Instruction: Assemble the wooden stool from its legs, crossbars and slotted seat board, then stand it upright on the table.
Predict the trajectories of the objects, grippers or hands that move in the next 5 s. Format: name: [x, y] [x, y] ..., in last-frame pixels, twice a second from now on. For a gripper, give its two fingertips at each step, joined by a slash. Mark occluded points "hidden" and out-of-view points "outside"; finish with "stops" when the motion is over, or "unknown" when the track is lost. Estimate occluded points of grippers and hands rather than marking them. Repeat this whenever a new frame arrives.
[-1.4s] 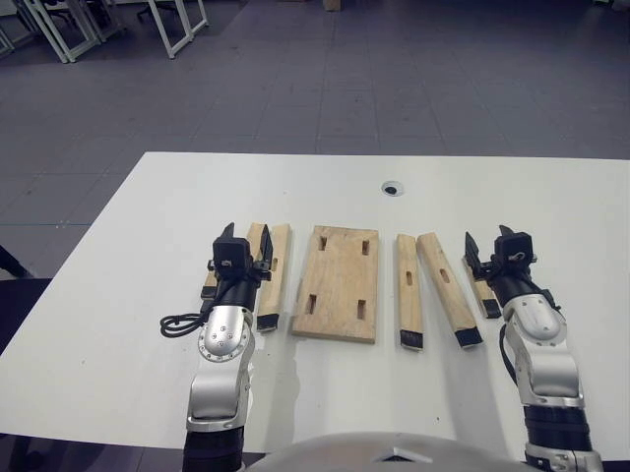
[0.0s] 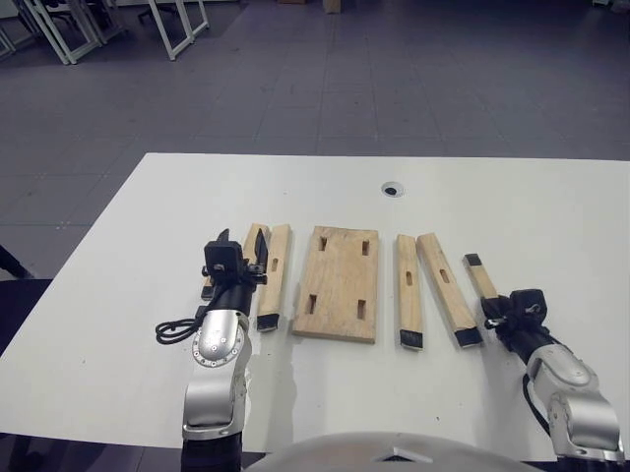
short wooden crossbar with black ends: [483, 285] [396, 186] [351, 153] [355, 163] [359, 171] [333, 186] [288, 207] [244, 228] [227, 238] stops
left gripper: [228, 228]/[260, 228] [331, 164]/[335, 172] [376, 129]/[368, 140] [373, 136]/[365, 141] [359, 141]/[353, 144] [327, 155]/[325, 159] [279, 177]/[284, 183] [232, 200]/[244, 208] [213, 212]/[227, 220] [213, 218]/[227, 224] [212, 214]/[232, 222]
right gripper: [481, 298]/[501, 295] [407, 212]/[422, 197] [368, 183]/[381, 165] [370, 192]/[382, 173] [370, 206]/[386, 182] [374, 218]/[393, 190] [381, 225]/[401, 198] [389, 232]/[410, 207] [393, 235]/[414, 210] stops

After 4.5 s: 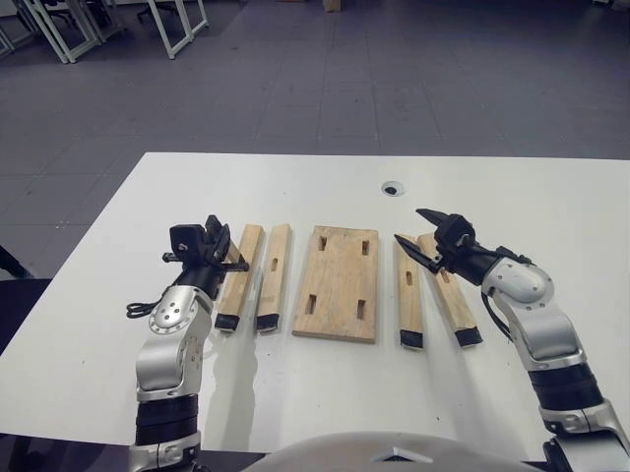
short wooden crossbar with black ends: [227, 242] [227, 239] [227, 239] [225, 238] [226, 239] [226, 241] [227, 242] [228, 242] [261, 192] [333, 100] [375, 124]
wooden leg with black tip: [240, 277] [241, 276] [241, 275] [241, 275] [241, 276] [241, 277] [242, 277] [243, 277] [282, 234] [369, 153] [413, 172]
left gripper: [213, 218]/[227, 224] [212, 214]/[232, 222] [187, 168]/[210, 167] [194, 148]/[215, 145] [196, 149]/[218, 146] [191, 181]/[219, 180] [201, 253]/[235, 254] [218, 306]/[249, 306] [256, 262]/[277, 263] [335, 193]/[345, 194] [362, 216]/[372, 218]
right gripper: [394, 234]/[415, 209] [395, 234]/[416, 210] [393, 237]/[415, 213] [392, 238]/[414, 214] [392, 238]/[414, 214] [393, 244]/[415, 220] [395, 248]/[416, 225] [396, 247]/[419, 224] [400, 229]/[416, 210] [401, 201]/[405, 189] [382, 205]/[396, 189]

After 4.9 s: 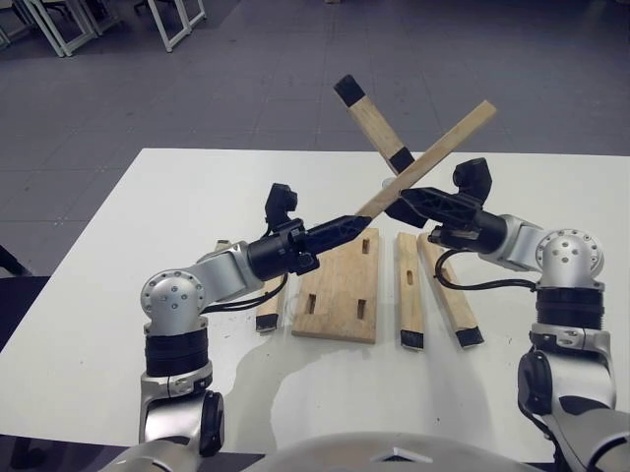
short wooden crossbar with black ends: [375, 125] [373, 120] [384, 119] [401, 147] [392, 164] [380, 169] [371, 179] [374, 197] [364, 207] [369, 199] [374, 193]
wooden leg with black tip: [413, 172] [411, 170] [421, 170] [438, 191] [431, 195] [422, 195] [415, 202] [414, 217] [410, 220] [412, 211] [416, 205]
wooden leg with black tip: [274, 276] [274, 276] [274, 276] [274, 276] [274, 276] [260, 274] [254, 273] stops
slotted wooden seat board: [340, 282] [340, 282] [340, 282] [340, 282] [340, 282] [322, 291] [320, 291] [330, 292] [338, 290] [343, 287] [347, 285]
left gripper: [362, 216]/[372, 218] [361, 215]/[371, 217] [359, 202]/[371, 207] [305, 105]/[323, 116] [301, 284]/[321, 310] [266, 273]/[282, 298] [271, 267]/[287, 289] [283, 268]/[298, 290] [292, 269]/[308, 291] [297, 266]/[312, 288] [301, 265]/[316, 287]
right gripper: [385, 210]/[400, 193] [368, 185]/[383, 176] [379, 184]/[390, 177] [398, 206]/[405, 200] [391, 215]/[397, 208] [383, 219]/[389, 208] [378, 227]/[384, 215] [381, 239]/[388, 228] [377, 247]/[387, 232] [381, 237]/[390, 225] [386, 231]/[393, 220]

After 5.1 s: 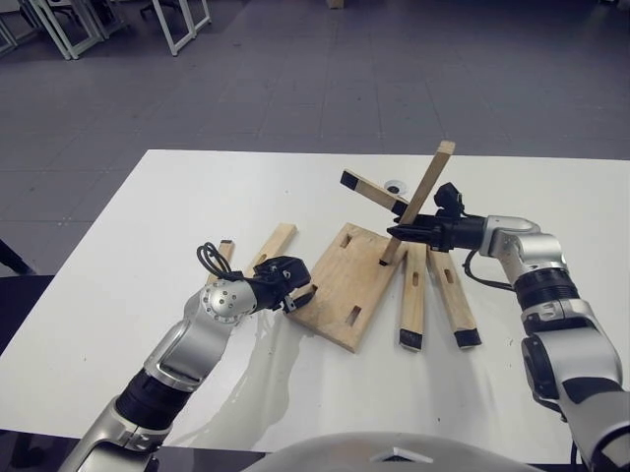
short wooden crossbar with black ends: [375, 193] [373, 198] [373, 195] [373, 195] [373, 196] [373, 199] [380, 198] [355, 165] stops
wooden leg with black tip: [417, 204] [418, 207] [416, 204] [416, 204] [417, 205] [417, 208] [423, 208] [395, 169] [395, 165] stops
slotted wooden seat board: [348, 285] [348, 286] [348, 287] [348, 287] [347, 288] [347, 290] [351, 289] [346, 254] stops
wooden leg with black tip: [452, 289] [452, 289] [451, 289] [451, 289] [450, 289] [449, 290] [451, 290] [449, 288] [452, 287] [469, 280] [489, 264]
left gripper: [301, 265]/[317, 287] [302, 266]/[318, 288] [303, 268]/[319, 291] [303, 268]/[319, 291] [303, 270]/[319, 292] [303, 272]/[319, 294] [298, 271]/[323, 291] [292, 249]/[322, 262] [283, 191]/[322, 197] [247, 189]/[287, 196] [248, 187]/[288, 193]
right gripper: [387, 230]/[394, 219] [387, 239]/[400, 221] [407, 235]/[424, 217] [407, 112]/[439, 106] [403, 77]/[439, 73] [395, 101]/[430, 93] outside [452, 261]/[496, 252] [440, 322]/[485, 308] [464, 290]/[501, 282] [489, 225]/[511, 221]

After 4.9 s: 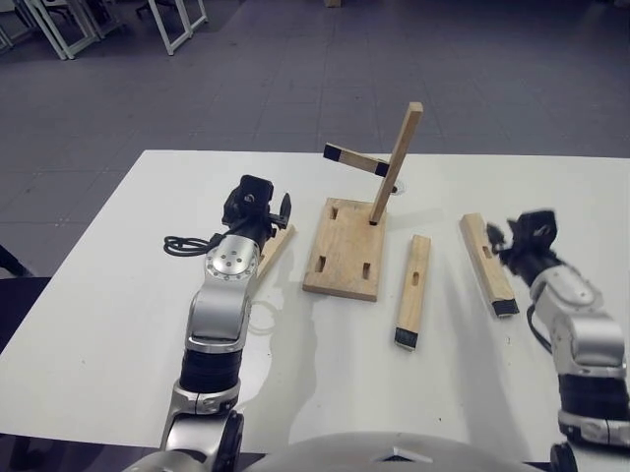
short wooden crossbar with black ends: [356, 160] [356, 160] [356, 160] [356, 160] [356, 160] [356, 160] [356, 160] [356, 160] [356, 160] [356, 160] [356, 174]
slotted wooden seat board: [348, 249] [348, 249] [348, 249] [348, 249] [348, 249] [348, 249] [348, 249] [348, 249] [348, 249] [348, 249] [366, 264]
wooden leg with black tip: [412, 291] [412, 291] [412, 291] [412, 291] [412, 291] [412, 291] [412, 291] [412, 291] [412, 291] [412, 291] [430, 292]
wooden leg with black tip: [489, 264] [489, 264] [488, 265] [461, 223] [400, 116] [367, 92] [352, 124] [338, 155] [271, 150] [236, 150] [261, 173]
left gripper: [247, 186]/[287, 192] [251, 191]/[292, 198] [261, 208]/[302, 214] [285, 196]/[320, 200] [347, 166]/[367, 164] [369, 158]/[384, 154] [365, 164]/[381, 160] [361, 171]/[378, 167] [304, 160]/[323, 162] [271, 160]/[289, 166] [289, 182]/[307, 189]
right gripper: [487, 224]/[509, 220] [497, 226]/[518, 223] [480, 275]/[510, 272] [465, 255]/[490, 250] [430, 182]/[452, 170] [413, 168]/[428, 151] [406, 194]/[414, 174] [400, 221]/[400, 196] [382, 252]/[383, 222] [368, 270]/[363, 238] [397, 285]/[380, 259]

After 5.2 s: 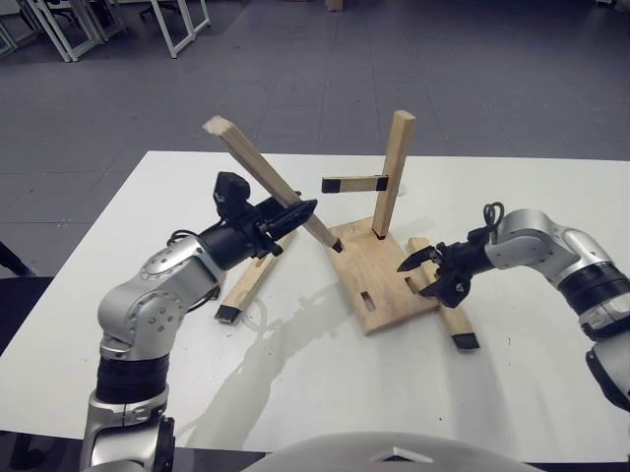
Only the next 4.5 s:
short wooden crossbar with black ends: [355, 184] [361, 194] [359, 194] [360, 193] [360, 192] [361, 191] [361, 191] [358, 187] [362, 190] [375, 192]
slotted wooden seat board: [378, 274] [394, 277] [393, 277] [394, 275] [395, 275] [395, 274] [396, 273] [392, 267] [395, 270] [402, 273]
wooden leg with black tip: [442, 293] [465, 280] [464, 280] [464, 280] [465, 279] stops
wooden leg with black tip: [275, 184] [297, 198] [311, 212] [318, 209] [321, 207] [324, 205] [326, 203] [323, 197] [328, 200] [339, 200]
left gripper: [299, 192]/[317, 201] [317, 201]/[333, 210] [327, 213]/[341, 223] [331, 212]/[346, 223] [333, 211]/[349, 224] [335, 209]/[351, 222] [337, 208]/[353, 221] [333, 202]/[349, 215] [338, 205]/[354, 218] [348, 205]/[363, 219]
right gripper: [418, 293]/[397, 270] [438, 284]/[415, 265] [437, 283]/[414, 263] [434, 274]/[414, 251] [417, 237]/[409, 203] [380, 211]/[378, 174] [343, 186]/[346, 145] [329, 128]/[336, 79] [344, 191]/[346, 152] [345, 184]/[348, 146]

